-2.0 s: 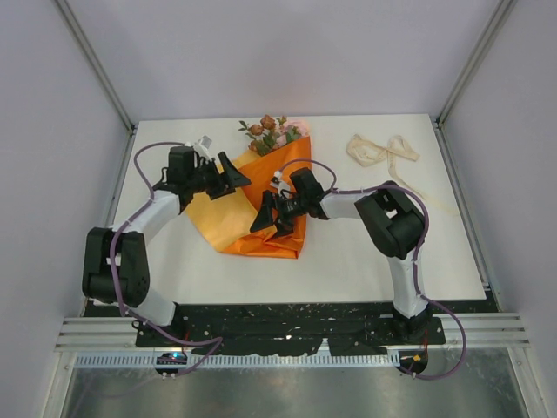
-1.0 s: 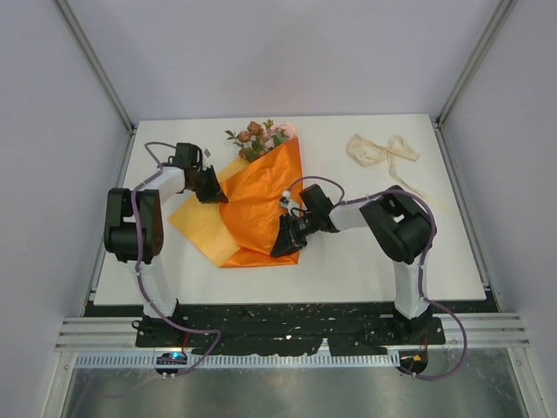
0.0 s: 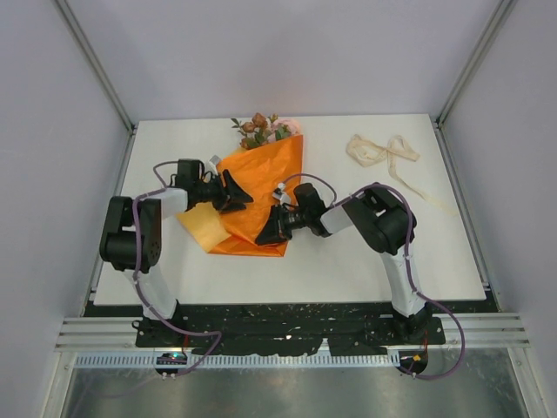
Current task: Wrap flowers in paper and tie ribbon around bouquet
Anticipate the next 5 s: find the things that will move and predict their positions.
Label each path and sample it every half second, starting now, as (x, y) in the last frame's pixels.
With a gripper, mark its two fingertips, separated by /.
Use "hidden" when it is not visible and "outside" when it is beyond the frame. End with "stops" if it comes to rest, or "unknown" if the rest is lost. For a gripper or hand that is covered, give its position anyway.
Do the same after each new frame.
orange wrapping paper: (249, 200) (248, 200) (247, 201) (248, 202) (247, 203) (247, 203) (247, 203) (249, 203) (249, 203) (262, 204) (269, 204)
bunch of artificial flowers: (268, 167) (267, 168) (266, 168) (266, 168) (266, 170) (265, 170) (265, 170) (266, 170) (266, 170) (281, 171) (286, 172)
robot's left gripper: (245, 206)/(252, 199) (240, 215)/(246, 210) (239, 216)/(243, 212) (251, 218)/(253, 216) (249, 230)/(249, 230) (249, 230)/(249, 230) (249, 230)/(249, 230) (249, 230)/(249, 230) (249, 230)/(249, 230) (257, 230)/(257, 230) (268, 231)/(268, 231)
robot's right gripper: (256, 243)/(258, 244) (257, 237)/(261, 239) (257, 206)/(261, 208) (256, 209)/(260, 211) (262, 227)/(272, 236) (270, 242)/(281, 252) (292, 229)/(299, 235) (286, 215)/(287, 216) (292, 190)/(294, 191) (309, 194)/(309, 194) (308, 171)/(312, 173)

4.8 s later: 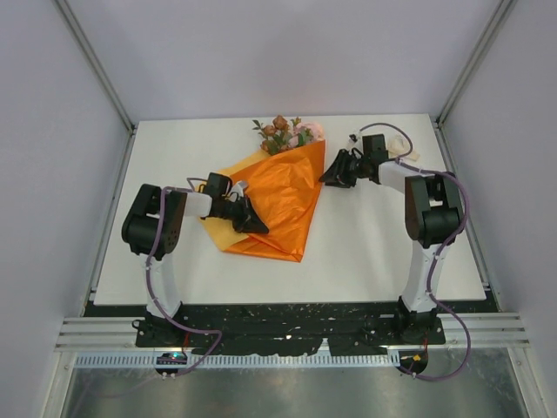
orange wrapping paper: (269, 204) (269, 204) (270, 204) (270, 204) (270, 205) (268, 204) (266, 204) (266, 204) (273, 197) (287, 195) (289, 196)
robot's left gripper: (267, 231)/(267, 231) (267, 231)/(267, 231) (246, 225)/(252, 218) (257, 227)/(257, 226) (257, 226)/(257, 226) (250, 226)/(255, 219) (196, 231)/(204, 212) (214, 218)/(220, 201) (236, 200)/(236, 200) (280, 190)/(280, 190) (276, 193)/(276, 193)
robot's right gripper: (319, 181)/(324, 184) (265, 172)/(267, 173) (265, 188)/(267, 188) (261, 187)/(267, 190) (261, 230)/(267, 234) (268, 248)/(272, 250) stops

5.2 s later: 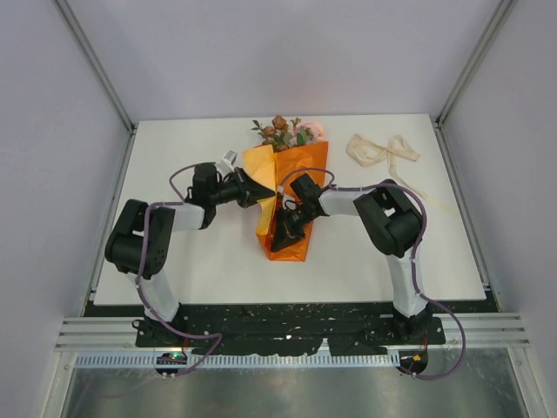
robot's left gripper: (274, 193)/(274, 193) (278, 195)/(278, 195) (272, 192)/(272, 192) (276, 199)/(276, 199) (269, 204)/(269, 204) (269, 206)/(269, 206) (273, 205)/(273, 205) (292, 199)/(292, 199) (300, 202)/(307, 196) (305, 197)/(313, 185) (303, 199)/(310, 188)
robot's right gripper: (273, 249)/(274, 250) (272, 246)/(275, 247) (268, 243)/(271, 244) (269, 244)/(272, 246) (276, 238)/(283, 240) (313, 204)/(318, 207) (313, 204)/(319, 208) (313, 206)/(313, 206) (309, 206)/(312, 208) (320, 201)/(331, 214) (311, 197)/(316, 201)

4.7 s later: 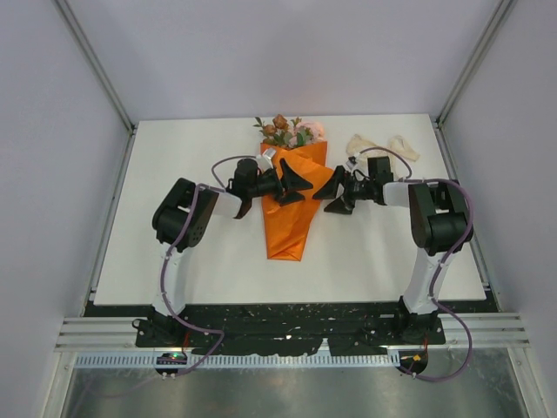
orange wrapping paper: (293, 197) (295, 200) (297, 207) (296, 215) (292, 216) (288, 215) (285, 214) (283, 214) (284, 214) (285, 214) (285, 219)
bunch of artificial flowers: (290, 172) (294, 174) (296, 180) (294, 188) (289, 189) (285, 188) (281, 187) (280, 187) (283, 186) (285, 185) (285, 190)
robot's left gripper: (305, 197)/(313, 186) (293, 194)/(305, 180) (265, 162)/(285, 143) (247, 190)/(265, 169) (272, 201)/(276, 196) (279, 220)/(283, 215) (247, 249)/(259, 236) (272, 262)/(277, 254) (267, 264)/(270, 259) (261, 233)/(261, 233) (263, 202)/(264, 201)
robot's right gripper: (313, 198)/(324, 209) (314, 202)/(314, 202) (317, 212)/(317, 212) (316, 220)/(316, 220) (311, 219)/(311, 219) (308, 214)/(308, 214) (306, 218)/(307, 219) (304, 218)/(304, 218) (304, 218)/(304, 218) (303, 220)/(304, 221) (304, 225)/(305, 226)

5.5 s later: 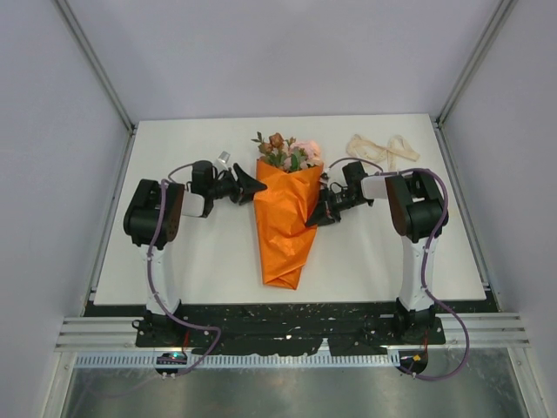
orange wrapping paper: (286, 219) (285, 218) (284, 209) (286, 201) (292, 206) (295, 209) stops
bunch of artificial flowers: (286, 191) (284, 189) (286, 181) (293, 174) (295, 178) stops
robot's left gripper: (262, 194)/(266, 186) (261, 194)/(265, 184) (265, 224)/(265, 224) (261, 248)/(263, 245) (242, 245)/(253, 238) (246, 179)/(259, 176) (302, 219)/(304, 218) (299, 224)/(299, 224) stops
robot's right gripper: (306, 227)/(306, 227) (306, 225)/(306, 225) (303, 218)/(303, 218) (306, 210)/(306, 210) (312, 214)/(312, 214) (317, 217)/(317, 217) (315, 215)/(315, 215) (353, 183)/(366, 184) (380, 154)/(397, 146) (370, 159)/(376, 154) (372, 185)/(372, 185)

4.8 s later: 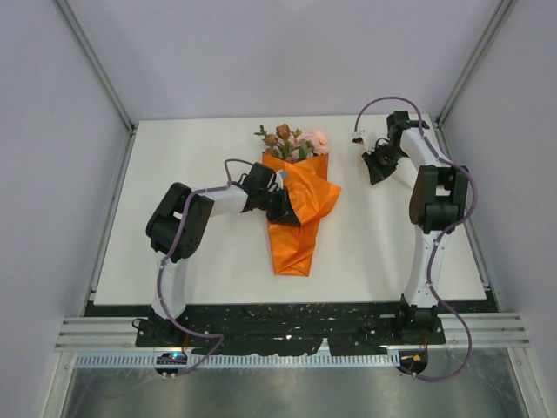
bunch of artificial flowers: (292, 181) (292, 181) (292, 181) (292, 181) (292, 181) (292, 181) (292, 181) (292, 181) (291, 180) (285, 176) (283, 175)
cream ribbon: (390, 161) (382, 178) (378, 195) (391, 213) (390, 228) (390, 229) (381, 234) (375, 235) stops
robot's left gripper: (299, 224)/(299, 224) (299, 224)/(299, 224) (299, 225)/(299, 225) (299, 225)/(299, 225) (299, 225)/(299, 225) (299, 225)/(299, 225) (299, 225)/(299, 225) (299, 225)/(299, 225) (299, 225)/(299, 225) (288, 211)/(298, 215) (319, 254)/(316, 278)
robot's right gripper: (371, 183)/(372, 183) (365, 182)/(365, 182) (372, 148)/(373, 147) (413, 177)/(427, 173) (369, 241)/(381, 227) (363, 245)/(364, 245) (326, 251)/(332, 241) (315, 212)/(328, 217) (307, 210)/(313, 216) (306, 206)/(306, 206) (304, 202)/(305, 202)

